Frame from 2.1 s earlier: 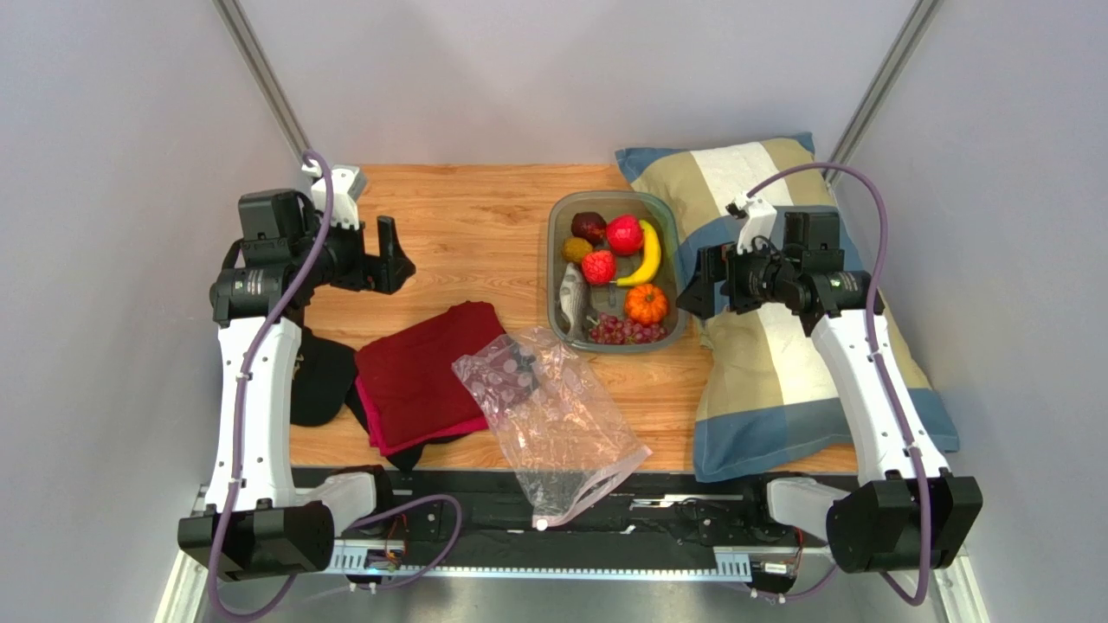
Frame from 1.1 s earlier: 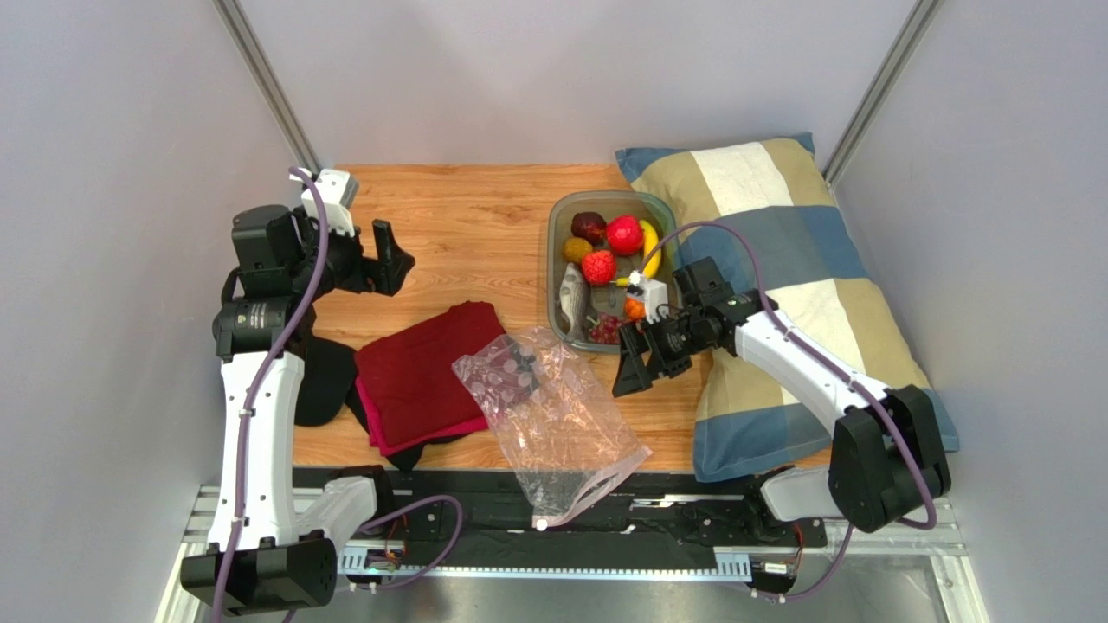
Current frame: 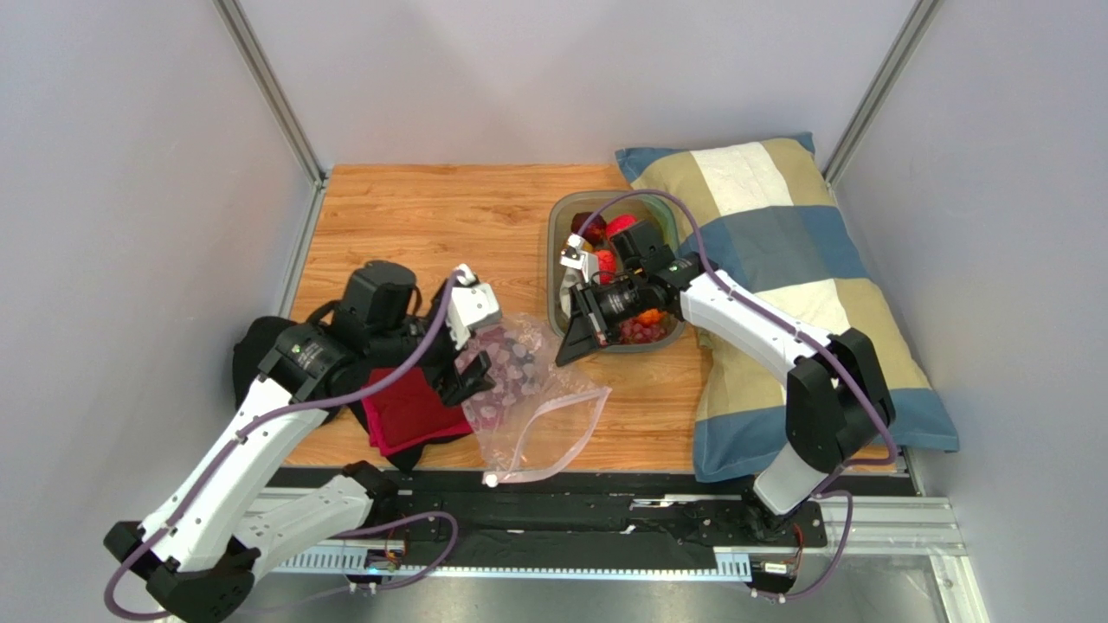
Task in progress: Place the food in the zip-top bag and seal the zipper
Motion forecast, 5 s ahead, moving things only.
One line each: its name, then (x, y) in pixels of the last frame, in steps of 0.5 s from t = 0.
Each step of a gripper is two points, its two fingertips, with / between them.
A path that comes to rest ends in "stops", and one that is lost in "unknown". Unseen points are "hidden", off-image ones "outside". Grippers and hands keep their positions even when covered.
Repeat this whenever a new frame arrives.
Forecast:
clear zip-top bag: (528, 395) (534, 375) (507, 347) (497, 330) (504, 315) (498, 286) (497, 285) (497, 284) (497, 282) (501, 273) (523, 253)
small orange pumpkin: (646, 305) (646, 305) (646, 305) (646, 305) (646, 305) (646, 305) (646, 305) (646, 305) (643, 299) (625, 260) (591, 174)
robot's left gripper: (476, 336)/(495, 382) (509, 388)/(520, 427) (508, 374)/(530, 407) (518, 366)/(534, 381) (516, 338)/(516, 338) (513, 279)/(513, 279) (512, 278)/(512, 278) (512, 276)/(512, 276) (511, 274)/(511, 274) (513, 254)/(513, 254) (529, 223)/(529, 223)
robot's right gripper: (557, 362)/(557, 362) (551, 358)/(551, 358) (527, 323)/(527, 323) (515, 304)/(515, 304) (510, 255)/(525, 271) (606, 231)/(635, 237) (621, 280)/(660, 268) (627, 310)/(664, 289) (628, 315)/(659, 295) (607, 262)/(638, 243) (584, 178)/(611, 158)

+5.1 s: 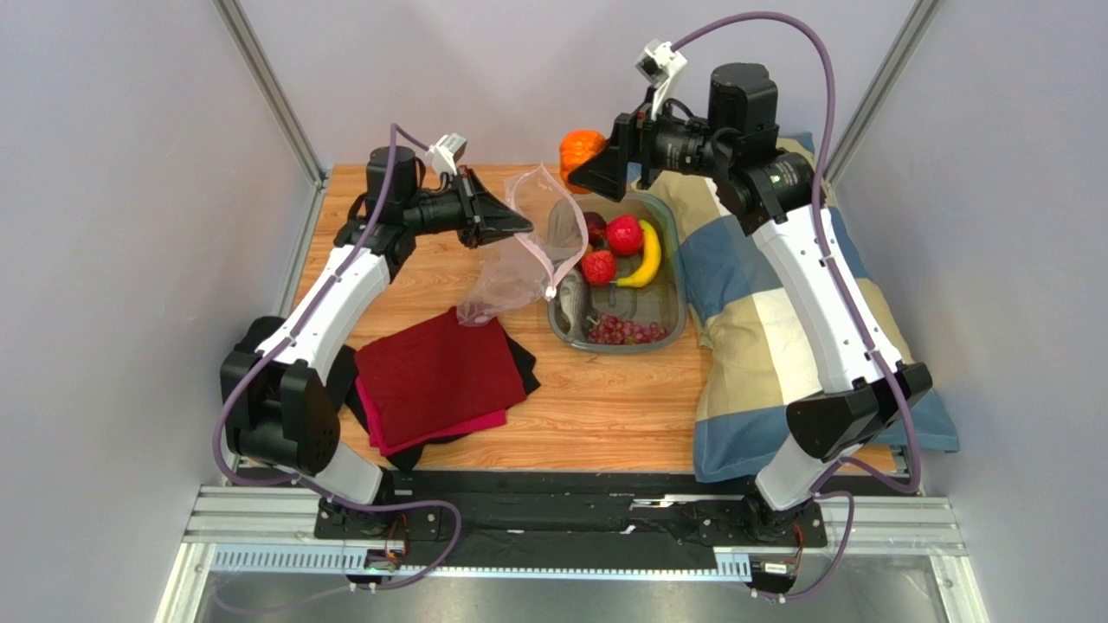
clear zip-top bag: (528, 249) (537, 266) (531, 272) (525, 267) stops
small orange pumpkin: (583, 156) (551, 194) (531, 249) (516, 303) stops
grey toy fish: (573, 301) (573, 301) (573, 301) (573, 301) (573, 301) (573, 301) (572, 300) (574, 290) (591, 243) (603, 173) (576, 149)
robot's left gripper: (531, 224)/(531, 224) (534, 223)/(534, 223) (530, 226)/(530, 226) (525, 220)/(525, 220) (512, 213)/(512, 213) (511, 217)/(511, 217) (511, 221)/(511, 221) (511, 225)/(511, 225) (508, 236)/(508, 236) (504, 243)/(504, 243) (515, 240)/(515, 240)
robot's right gripper: (570, 176)/(595, 152) (530, 212)/(550, 189) (533, 227)/(558, 199) (563, 200)/(591, 186) (580, 255)/(606, 259) (564, 306)/(594, 313) (561, 324)/(588, 333) (573, 332)/(573, 333) (593, 295)/(593, 296) (601, 235)/(602, 234) (655, 196)/(655, 195)

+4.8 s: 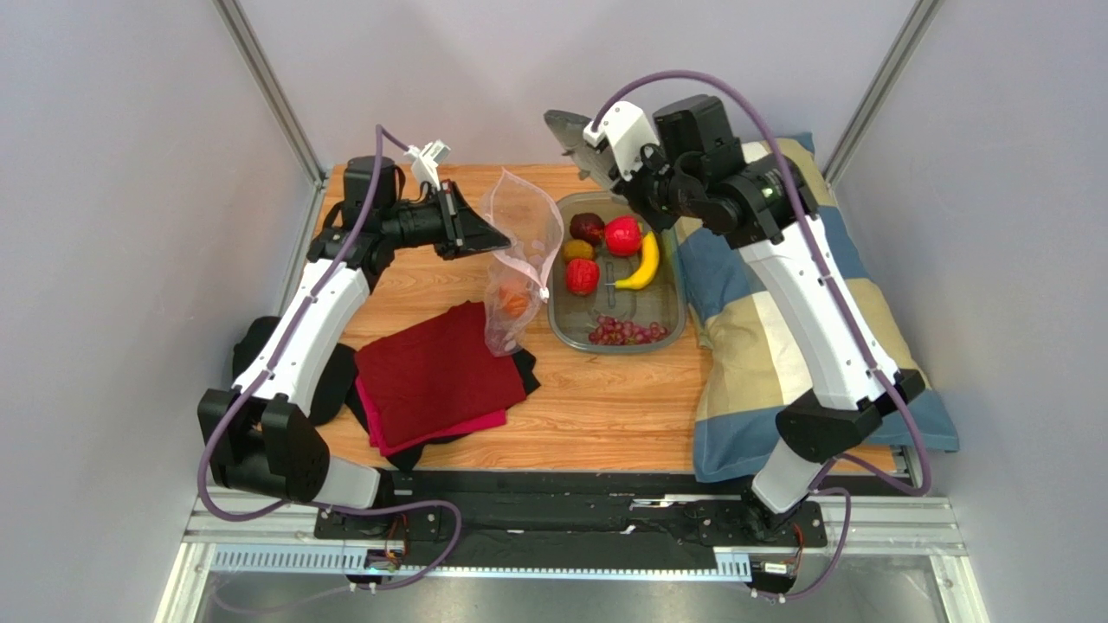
clear zip-top bag: (521, 260) (523, 258) (526, 263) (526, 268) (528, 260) (534, 236) (528, 241) stops
small orange pumpkin: (512, 301) (506, 294) (511, 296) (509, 295) (512, 293) (515, 268) stops
grey toy fish: (582, 145) (565, 156) (544, 251) (537, 278) (532, 285) (530, 282) stops
red strawberry: (582, 275) (582, 275) (582, 275) (582, 275) (582, 275) (582, 275) (582, 275) (582, 275) (583, 277) (586, 239) (571, 157)
robot's left gripper: (510, 242)/(510, 242) (517, 235)/(517, 235) (527, 239)/(527, 239) (533, 239)/(533, 239) (523, 222)/(523, 222) (519, 190)/(519, 190) (514, 209)/(514, 209) (502, 215)/(502, 215) (500, 226)/(500, 226) (503, 234)/(503, 234) (506, 233)/(506, 233)
robot's right gripper: (637, 205)/(638, 204) (657, 175)/(657, 174) (648, 193)/(648, 192) (632, 216)/(626, 185) (612, 189)/(642, 128) (643, 220)/(684, 196) (583, 257)/(619, 252) (566, 273)/(602, 269) (566, 277)/(599, 275) (586, 251)/(611, 249) (560, 167)/(581, 148)

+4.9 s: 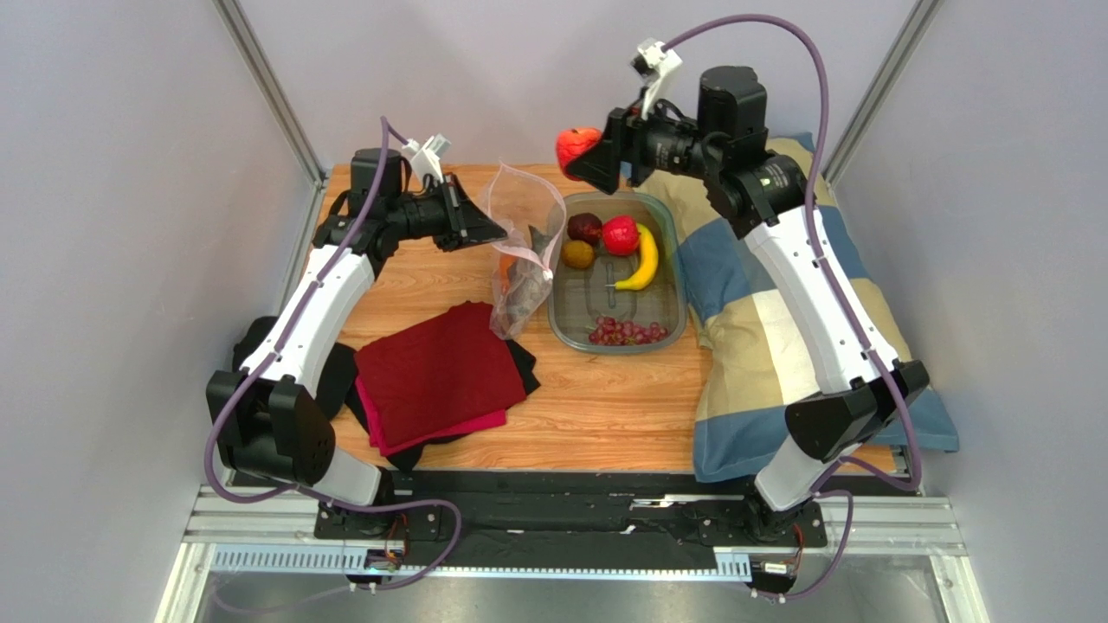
red strawberry: (578, 151) (518, 202) (507, 315) stops
bright red apple: (621, 235) (621, 235) (621, 235) (621, 235) (621, 235) (622, 236) (622, 183) (539, 176) (517, 245) (512, 280) (508, 279)
robot's right gripper: (569, 167)/(591, 150) (504, 212)/(537, 179) (549, 171)/(591, 142) (599, 205)/(641, 191) (606, 236)/(646, 221) (604, 244)/(637, 233) (612, 189)/(643, 177) (541, 179)/(565, 152) (518, 205)/(554, 172) (594, 191)/(632, 180) (616, 243)/(655, 234)

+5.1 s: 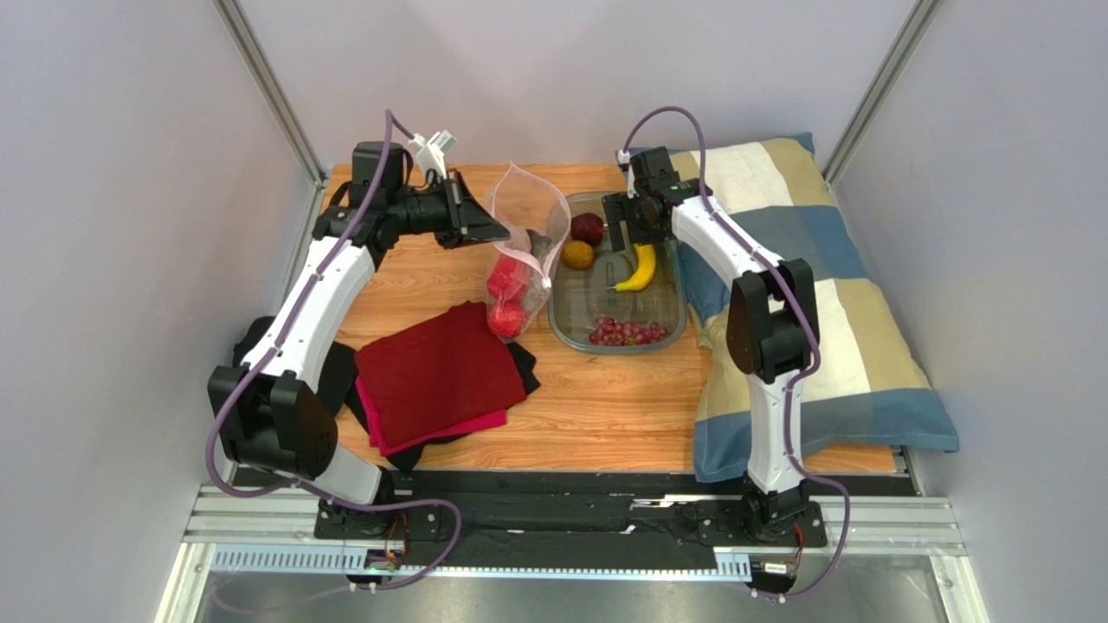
yellow banana: (641, 260) (635, 266) (629, 263) (628, 222) (606, 110) (515, 191) (542, 277) stops
robot's right gripper: (618, 248)/(656, 240) (616, 270)/(650, 265) (625, 266)/(639, 265) (631, 228)/(645, 227) (587, 121)/(603, 107) (525, 192)/(536, 174) (524, 224)/(557, 179) (622, 233)/(653, 203) (624, 308)/(639, 283) (618, 347)/(630, 316) (632, 328)/(633, 327)

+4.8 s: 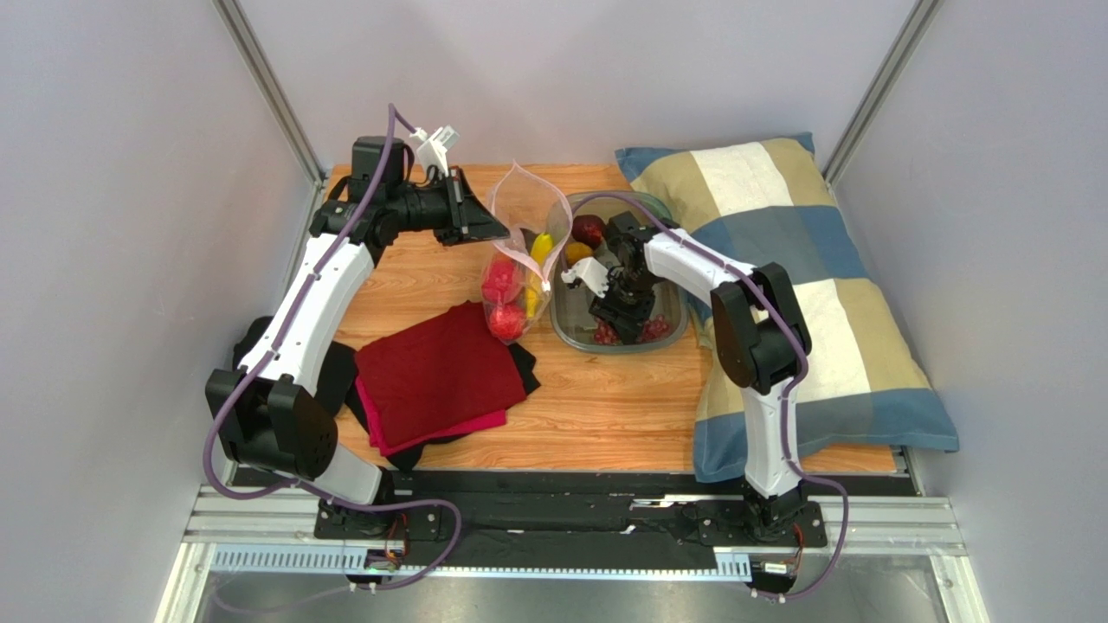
bunch of red grapes: (628, 329) (639, 269) (641, 142) (524, 159) (530, 261) (533, 291) stops
dark red apple: (589, 230) (589, 230) (589, 230) (589, 230) (589, 230) (589, 230) (589, 230) (589, 230) (589, 230) (590, 230) (611, 177)
robot's right gripper: (628, 342)/(634, 328) (640, 279)/(642, 277) (631, 151)/(633, 150) (515, 162)/(517, 161) (506, 214)/(533, 195) (583, 155)/(619, 141) (580, 221)/(619, 210) (570, 226)/(607, 215) (571, 235)/(609, 225) (584, 235)/(601, 230) (602, 193)/(624, 184)

